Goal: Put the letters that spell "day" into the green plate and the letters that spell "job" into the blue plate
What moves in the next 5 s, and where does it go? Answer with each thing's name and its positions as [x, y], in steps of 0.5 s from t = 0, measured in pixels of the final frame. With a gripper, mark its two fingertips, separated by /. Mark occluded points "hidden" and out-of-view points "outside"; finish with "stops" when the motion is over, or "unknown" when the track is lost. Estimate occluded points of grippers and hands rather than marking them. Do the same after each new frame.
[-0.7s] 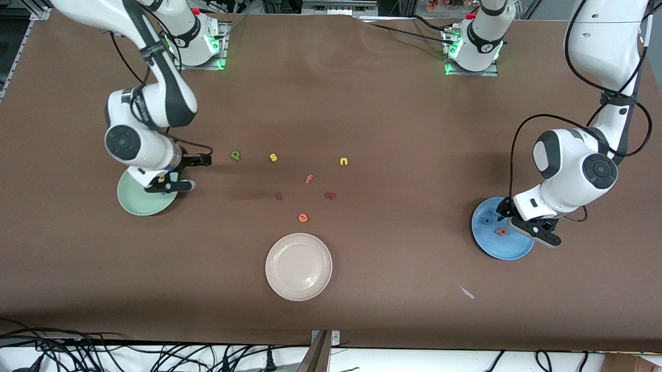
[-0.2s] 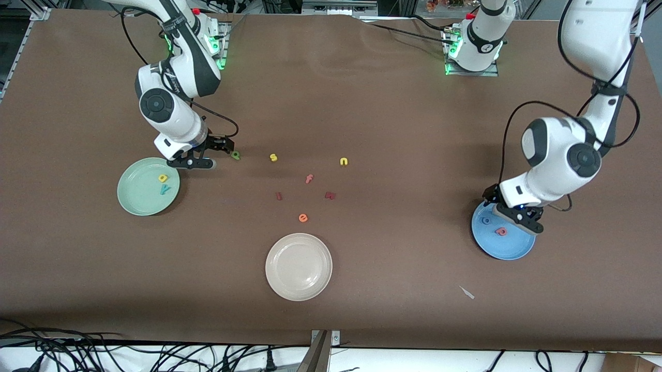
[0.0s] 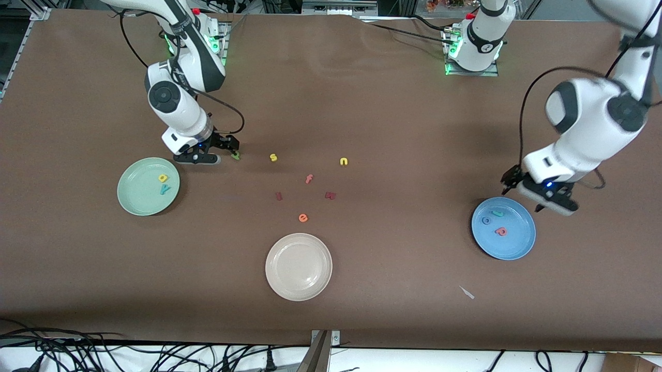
small green letter d: [236, 156] [236, 156] [236, 156] [236, 156] [236, 156] [236, 156] [236, 156] [236, 156] [228, 162] [207, 169] [175, 178]
robot's left gripper: [506, 191]/[536, 206] [559, 123]/[598, 142] [574, 90]/[617, 101] [558, 103]/[599, 112] [555, 108]/[597, 117] [553, 107]/[596, 116] [544, 106]/[587, 116] stops
robot's right gripper: [207, 150]/[233, 151] [219, 151]/[244, 151] [225, 151]/[246, 152] [227, 153]/[245, 153] [229, 155]/[244, 154] [229, 155]/[241, 155] [231, 155]/[240, 155] [232, 156]/[240, 156] [231, 158]/[239, 158] [203, 168]/[212, 167] [164, 177]/[172, 175]

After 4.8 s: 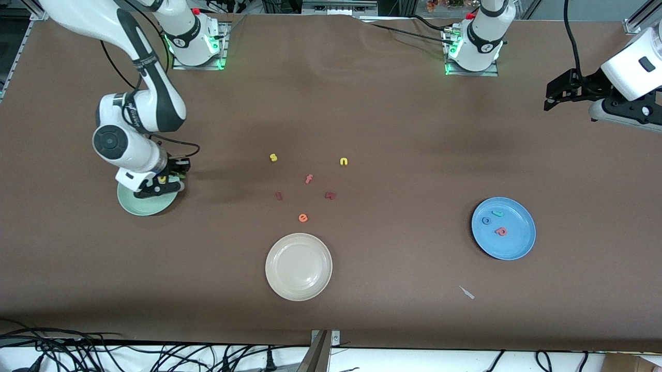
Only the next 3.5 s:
small green letter d: [180, 176] [167, 181] [154, 186] hidden hidden [154, 186] stops
robot's right gripper: [176, 174]/[185, 172] [145, 186]/[159, 182] [143, 185]/[171, 178] [156, 172]/[187, 167] [155, 163]/[189, 156] [100, 127]/[142, 122] [73, 118]/[115, 116] [75, 120]/[116, 118]

